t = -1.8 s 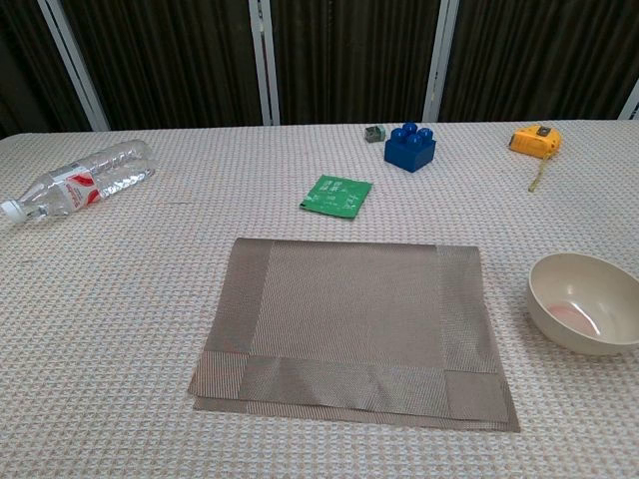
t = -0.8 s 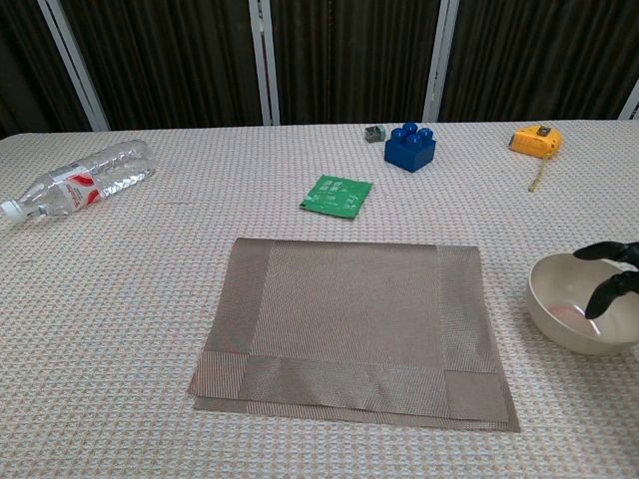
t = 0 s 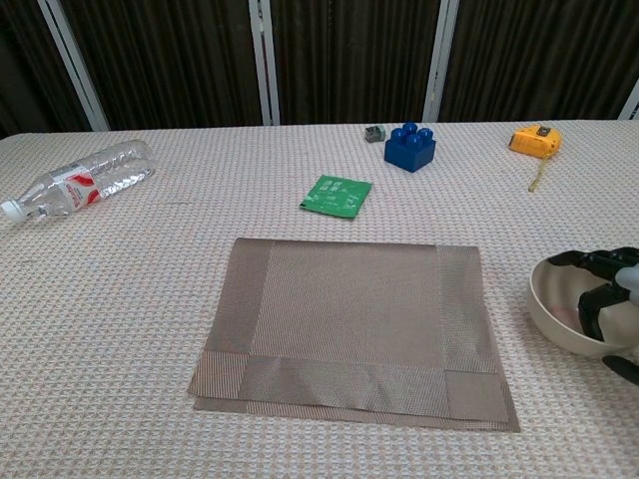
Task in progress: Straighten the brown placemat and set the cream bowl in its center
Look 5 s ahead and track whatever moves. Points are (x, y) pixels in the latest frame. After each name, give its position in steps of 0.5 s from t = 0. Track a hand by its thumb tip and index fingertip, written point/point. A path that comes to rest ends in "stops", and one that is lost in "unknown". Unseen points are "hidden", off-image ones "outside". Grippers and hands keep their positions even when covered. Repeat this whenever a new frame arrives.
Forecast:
cream bowl: (586, 305) (574, 252) (581, 201) (603, 196) (601, 202) stops
left robot hand: outside outside outside outside outside (33, 362)/(82, 288) (105, 382)/(142, 327) (177, 400)/(200, 367) (189, 392)/(210, 369) (199, 383)/(211, 373) (204, 373)/(210, 371)
right robot hand: (605, 359)/(598, 341) (596, 282)/(592, 262) (599, 213)/(599, 194) (613, 220)/(632, 186) outside outside outside outside outside outside outside

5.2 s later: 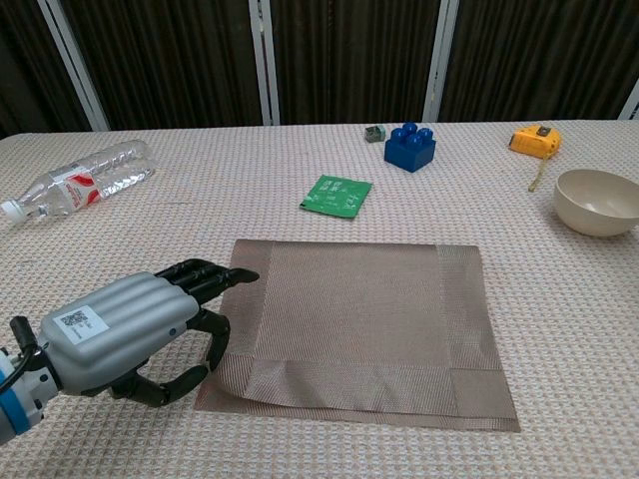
brown placemat: (356, 332) (350, 331) (348, 294) (343, 258) (334, 289) stops
left robot hand: (206, 370)/(212, 368) (177, 293)/(184, 290) (227, 121)/(233, 110) (203, 118)/(206, 94) (173, 144)/(180, 68) outside outside outside outside outside outside
right robot hand: outside outside outside outside outside outside (591, 352)/(516, 254) (514, 387)/(450, 310) (484, 402)/(424, 337) (487, 396)/(432, 339) (473, 377)/(432, 337)

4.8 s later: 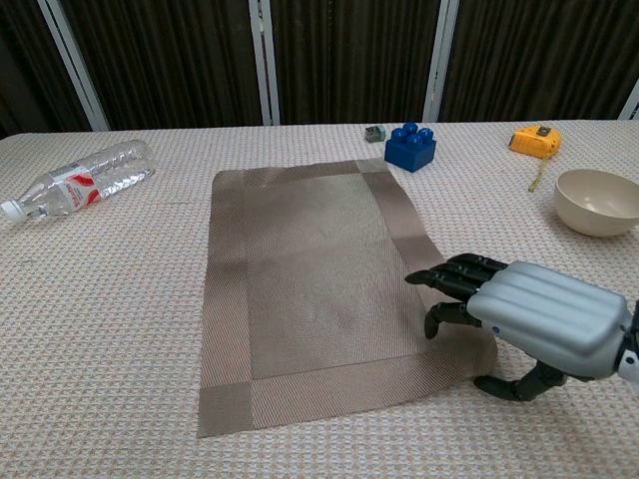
brown placemat: (333, 287) (333, 286) (365, 305) (404, 319) (465, 300) (451, 281) (447, 276) stops
left robot hand: outside outside outside outside outside outside outside (156, 232)/(206, 141) (191, 255)/(232, 185) (229, 274)/(261, 228) (240, 266)/(269, 232)
right robot hand: (476, 381)/(430, 336) (470, 373)/(433, 337) (529, 378)/(505, 353) (591, 367)/(580, 352) (637, 240)/(635, 230) (624, 190)/(575, 136) outside outside outside outside outside

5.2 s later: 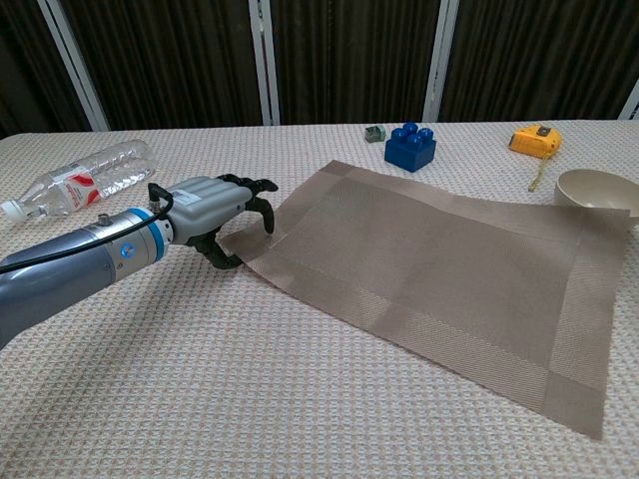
cream bowl: (600, 203) (600, 203) (600, 203) (600, 203) (600, 203) (600, 203) (600, 203) (600, 203) (600, 203) (609, 198) (576, 154)
brown placemat: (448, 276) (449, 276) (414, 279) (332, 302) (312, 320) (302, 328) (294, 333) stops
left robot hand: (242, 259)/(270, 232) (252, 252)/(257, 249) (217, 241)/(222, 237) (120, 286)/(126, 282) (92, 358)/(99, 355) (72, 317)/(70, 292) (41, 170)/(18, 88) outside outside outside outside
right robot hand: outside outside outside outside outside outside outside outside (637, 251)/(612, 197) (610, 227)/(616, 210) (579, 191)/(584, 174)

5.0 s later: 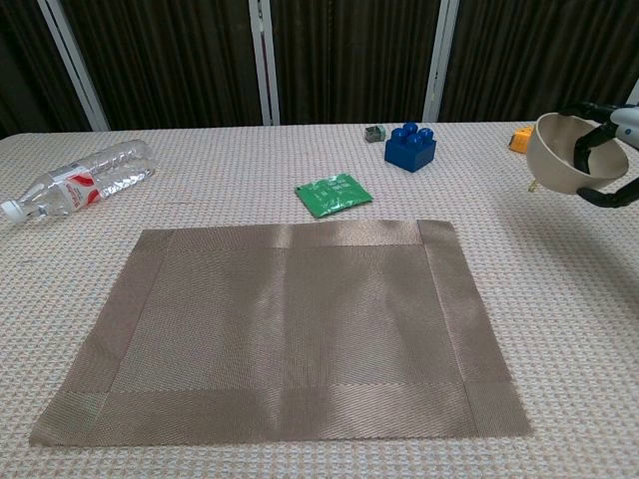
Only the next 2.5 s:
cream bowl: (576, 154) (421, 178) (306, 241) (278, 278) (283, 284) (283, 284)
right robot hand: (579, 191)/(584, 174) (447, 221)/(446, 202) (346, 280)/(332, 263) (341, 307)/(309, 257) (465, 267)/(432, 152) (611, 210)/(594, 65)

